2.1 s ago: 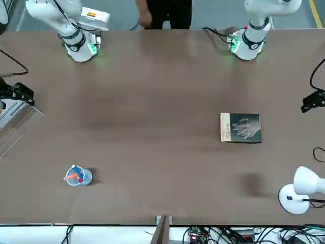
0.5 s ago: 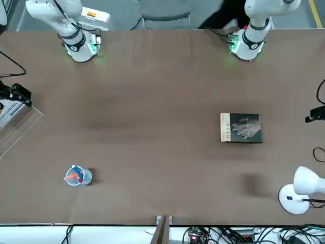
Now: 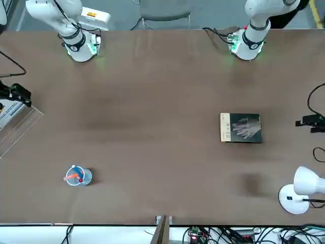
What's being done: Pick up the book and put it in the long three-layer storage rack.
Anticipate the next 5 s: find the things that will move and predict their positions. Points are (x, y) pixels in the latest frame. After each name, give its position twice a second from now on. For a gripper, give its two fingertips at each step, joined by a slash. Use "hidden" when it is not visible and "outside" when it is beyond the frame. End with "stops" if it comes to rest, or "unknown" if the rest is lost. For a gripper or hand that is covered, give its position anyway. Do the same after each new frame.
left gripper: (30, 107)/(26, 104) (30, 107)/(25, 104) (29, 107)/(24, 104) (26, 107)/(22, 104) (26, 107)/(22, 104) (26, 107)/(22, 104) (26, 107)/(22, 104) (26, 107)/(22, 104) (21, 107)/(17, 104) stops
right gripper: (296, 124)/(310, 130) (283, 127)/(294, 133) (277, 132)/(285, 138) (273, 134)/(280, 141) (266, 135)/(272, 143) (262, 134)/(267, 143) (259, 133)/(264, 142) (258, 132)/(262, 141) (255, 132)/(261, 141) (252, 133)/(259, 141) (251, 133)/(258, 140)

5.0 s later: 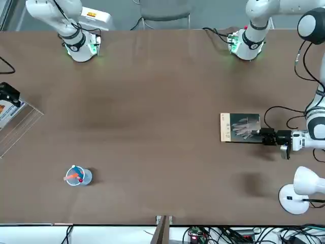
dark book with hands on cover: (241, 128) (240, 127) (238, 127) (237, 126) (236, 126) (231, 127) (219, 127) (204, 127) (187, 123) (170, 118) (156, 111)
left gripper: (19, 107)/(15, 104) (20, 107)/(16, 104) (20, 107)/(16, 104) (21, 106)/(17, 103) (22, 106)/(18, 103) (26, 105)/(22, 102) (29, 104)/(25, 101) (30, 104)/(26, 101) stops
right gripper: (251, 133)/(258, 140) (250, 133)/(254, 138) (249, 134)/(252, 136) (249, 133)/(251, 136) (248, 134)/(250, 137) (244, 136)/(247, 139) (233, 137)/(235, 139) (220, 135)/(223, 138) (205, 133)/(208, 135) (187, 127)/(190, 130) (172, 120)/(175, 123)

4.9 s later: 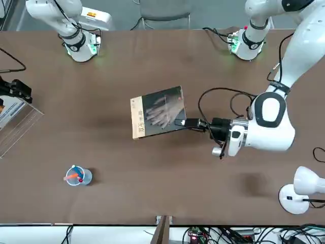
dark book with hands on cover: (158, 112) (148, 104) (136, 100) (132, 100) (128, 101) (124, 101) (124, 100) (123, 100) stops
left gripper: (31, 103)/(27, 100) (31, 103)/(27, 100) (31, 103)/(27, 100) (33, 101)/(30, 100) (35, 99)/(32, 99) (39, 98)/(37, 100) (50, 103)/(47, 105) (61, 109)/(58, 110) (68, 110)/(67, 112) (72, 110)/(74, 112) (76, 109)/(82, 112)
right gripper: (174, 122)/(177, 125) (162, 113)/(166, 116) (152, 110)/(155, 113) (148, 110)/(151, 113) (144, 110)/(147, 113) (140, 110)/(143, 113) (139, 109)/(142, 112) (138, 108)/(141, 112) stops

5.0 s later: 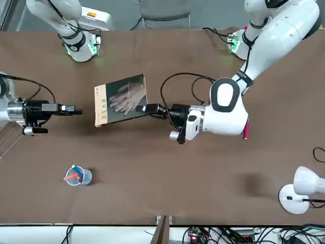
dark book with hands on cover: (121, 100) (121, 100) (121, 101) (121, 101) (119, 101) (118, 102) (117, 103) (116, 104) (105, 111) (80, 116) (52, 118)
left gripper: (76, 109)/(82, 112) (83, 106)/(89, 110) (87, 104)/(94, 109) (91, 103)/(97, 108) (95, 102)/(100, 107) (101, 101)/(102, 106) (105, 102)/(104, 104) (102, 103)/(101, 105) (89, 108)/(89, 110) (66, 112)/(65, 113) (38, 112)/(38, 114)
right gripper: (136, 109)/(139, 112) (136, 109)/(139, 112) (136, 109)/(139, 112) (136, 109)/(139, 112) (135, 109)/(138, 112) (133, 109)/(136, 112) (134, 110)/(137, 113) (133, 110)/(142, 115) (134, 110)/(145, 118) (143, 114)/(154, 123) (168, 127)/(182, 136)

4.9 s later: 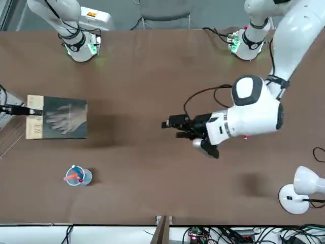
dark book with hands on cover: (57, 117) (34, 119) (16, 119) (6, 121) (3, 120) (2, 119) stops
left gripper: (43, 112)/(43, 114) (18, 112)/(18, 114) (3, 112)/(3, 114) outside outside outside outside outside outside outside outside
right gripper: (161, 125)/(176, 135) (193, 133)/(206, 137) (223, 138)/(233, 137) (247, 137)/(252, 135) (258, 132)/(262, 130) (268, 126)/(271, 124) (278, 120)/(281, 118) (284, 112)/(287, 110) (288, 100)/(291, 98) (291, 93)/(294, 91) (292, 92)/(295, 90)

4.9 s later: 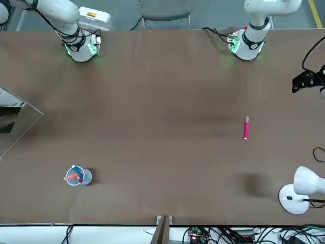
dark book with hands on cover: (1, 119) (1, 121) (1, 124) (1, 126) (1, 127) (1, 128) (1, 129) (2, 131) (2, 132) (2, 133) (3, 129)

